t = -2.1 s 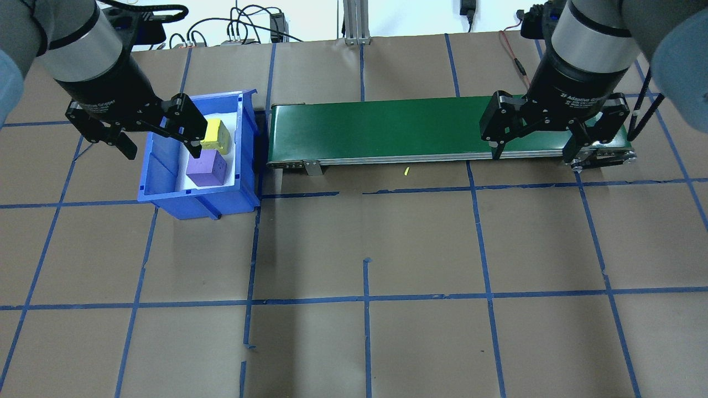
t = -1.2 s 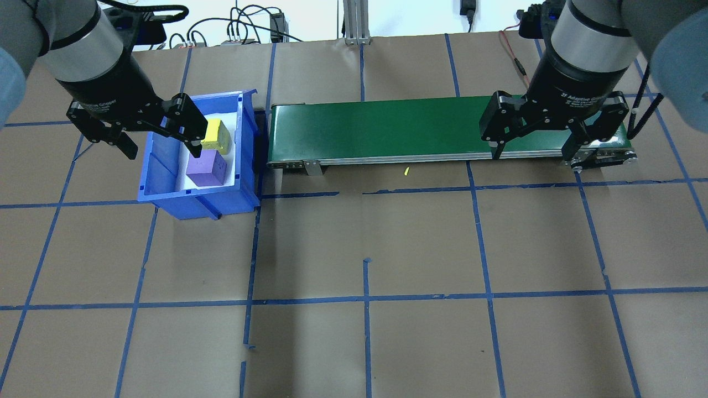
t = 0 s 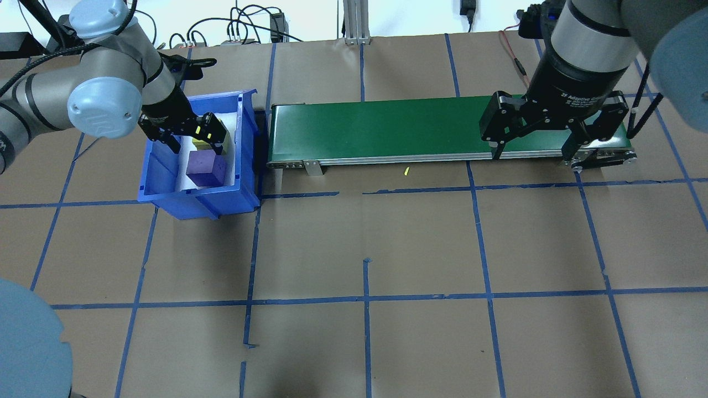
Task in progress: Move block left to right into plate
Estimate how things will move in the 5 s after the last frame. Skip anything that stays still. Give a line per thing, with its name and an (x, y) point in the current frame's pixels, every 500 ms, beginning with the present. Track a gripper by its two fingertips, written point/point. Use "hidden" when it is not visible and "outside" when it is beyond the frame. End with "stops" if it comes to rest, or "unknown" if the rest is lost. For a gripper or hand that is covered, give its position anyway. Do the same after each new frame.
purple block: (206, 168) (206, 168) (204, 168) (194, 151) (196, 123) (241, 104) (281, 113) (292, 121) (303, 124) (319, 121) (330, 121)
left gripper: (176, 150)/(220, 151) (179, 156)/(220, 156) (182, 168)/(220, 169) (172, 147)/(206, 151) (171, 116)/(209, 123) (215, 96)/(254, 104) (261, 107)/(295, 114) (272, 115)/(306, 122) (261, 111)/(301, 117) (216, 97)/(264, 96) (188, 104)/(234, 102)

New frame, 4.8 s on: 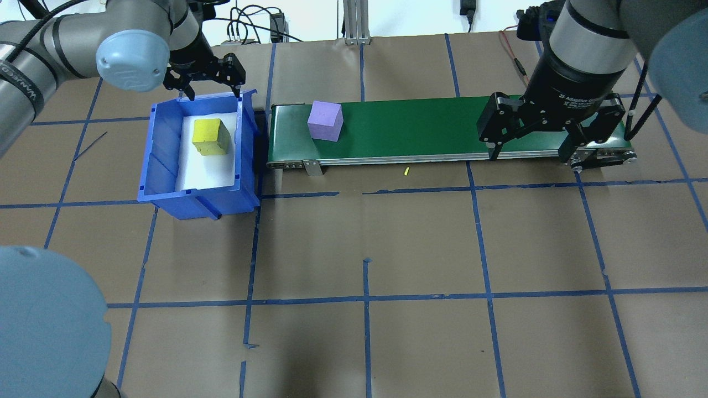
purple block: (325, 121) (339, 121) (357, 120) (374, 118) (389, 118) (404, 117) (420, 117) (434, 116) (447, 116) (452, 117) (454, 118)
yellow block: (211, 136) (211, 136) (211, 137) (207, 132) (196, 112) (246, 115) (284, 124) (296, 129) (306, 129) (320, 128) (336, 127)
left gripper: (191, 97)/(239, 95) (182, 118)/(225, 116) (185, 129)/(222, 130) (186, 124)/(218, 129) (173, 105)/(208, 107) (225, 106)/(259, 110) (266, 115)/(297, 119) (278, 120)/(310, 125) (260, 115)/(304, 116) (198, 115)/(253, 111) (155, 139)/(216, 137)
right gripper: (492, 158)/(562, 159) (486, 127)/(548, 134) (459, 110)/(510, 124) (434, 109)/(474, 129) (425, 94)/(462, 118) (424, 96)/(459, 119) (430, 94)/(466, 112) (434, 92)/(469, 108) (434, 95)/(472, 111) stops

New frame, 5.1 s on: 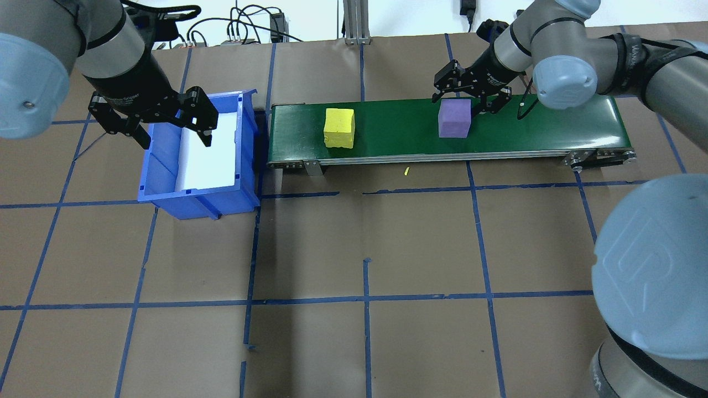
purple block: (455, 118) (462, 118) (543, 120) (665, 126) hidden hidden hidden hidden hidden hidden hidden
yellow block: (340, 127) (355, 127) (368, 126) (384, 125) (399, 125) (410, 124) (424, 124) (442, 123) (457, 122) (475, 121) (489, 121)
right gripper: (435, 99)/(475, 114) (448, 108)/(481, 114) outside outside outside outside outside outside (606, 112)/(649, 109) (523, 86)/(560, 102) (504, 84)/(540, 105)

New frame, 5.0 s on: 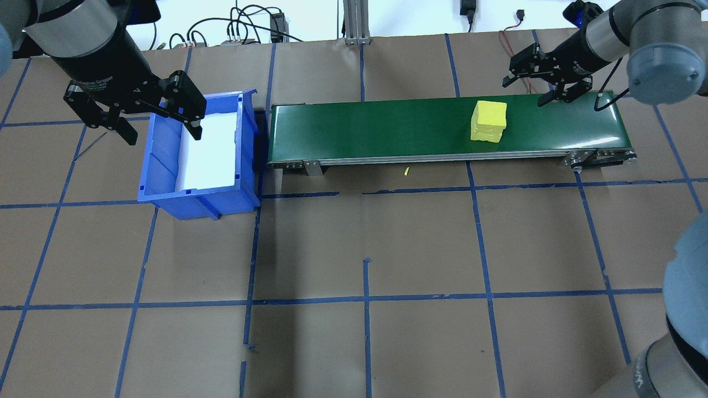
yellow block: (489, 121) (503, 121) (513, 120) (522, 122) (555, 114) (668, 143) hidden hidden hidden hidden hidden
right gripper: (504, 84)/(540, 105) (499, 89)/(534, 108) (497, 92)/(535, 108) (505, 105)/(542, 112) (537, 103)/(574, 97) (643, 137)/(681, 117) outside outside outside outside (611, 154)/(664, 156)

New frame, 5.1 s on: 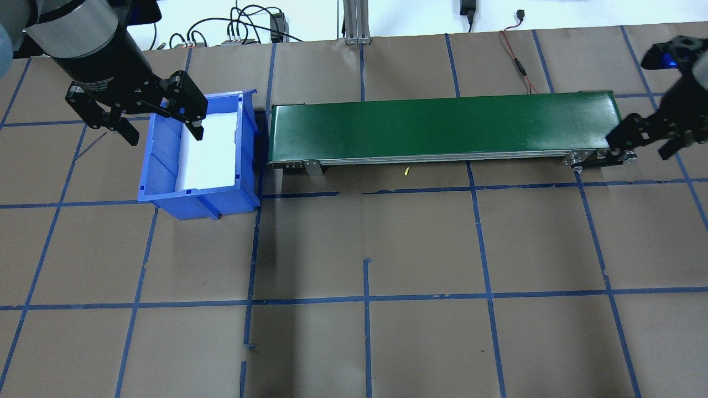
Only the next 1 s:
right gripper: (611, 154)/(664, 156) (537, 130)/(598, 131) (490, 123)/(556, 124)

